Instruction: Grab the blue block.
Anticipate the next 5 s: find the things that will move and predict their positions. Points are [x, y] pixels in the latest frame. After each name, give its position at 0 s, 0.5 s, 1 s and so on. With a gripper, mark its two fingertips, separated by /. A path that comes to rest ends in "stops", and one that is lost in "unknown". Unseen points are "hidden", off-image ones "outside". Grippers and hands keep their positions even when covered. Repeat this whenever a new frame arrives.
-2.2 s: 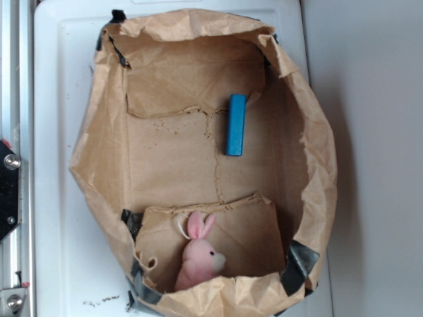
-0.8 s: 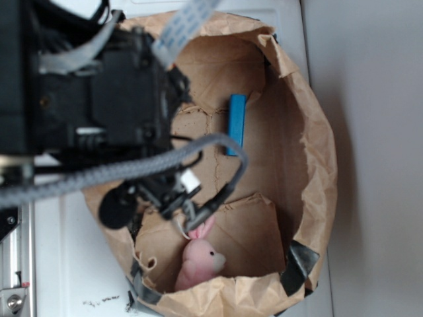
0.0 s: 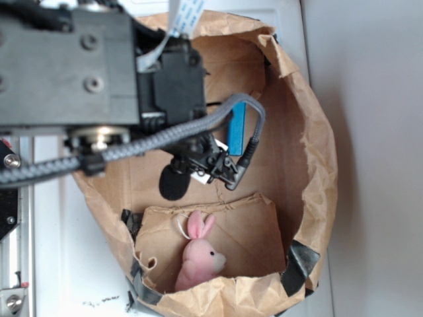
blue rectangular block: [236, 125] hidden hidden hidden [236, 125] [236, 125] [222, 125] [208, 127] stops
robot's right gripper: [156, 90]/[222, 126] [179, 91]/[242, 122] [206, 96]/[262, 126] [221, 95]/[274, 122] [225, 87]/[282, 107] [224, 91]/[279, 108] [207, 125]/[253, 137] [220, 117]/[239, 126] [215, 83]/[231, 92] [226, 44]/[263, 62] [226, 44]/[281, 70]

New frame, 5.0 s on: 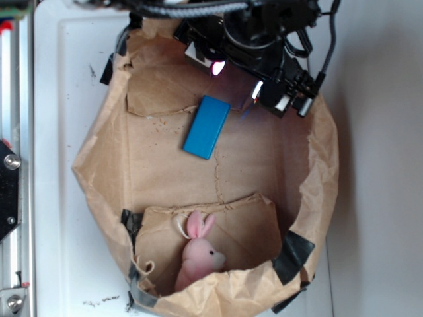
robot's right gripper: [226, 44]/[281, 70] [225, 53]/[280, 79] [206, 37]/[266, 61] [189, 61]/[247, 89] [207, 82]/[264, 111] [208, 100]/[263, 130] [206, 107]/[257, 136] [194, 117]/[244, 144] [193, 119]/[242, 147] [196, 125]/[246, 151] [196, 125]/[245, 150]

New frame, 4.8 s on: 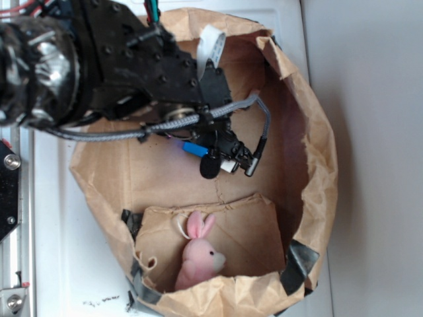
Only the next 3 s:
blue rectangular block: [206, 127] [206, 127] [206, 127] [206, 127] [206, 127] [186, 133] [175, 139]
robot's right gripper: [196, 125]/[245, 151] [196, 125]/[245, 151] [206, 119]/[255, 143] [211, 115]/[258, 138] [207, 120]/[242, 139] [192, 118]/[226, 147] [204, 130]/[231, 178]

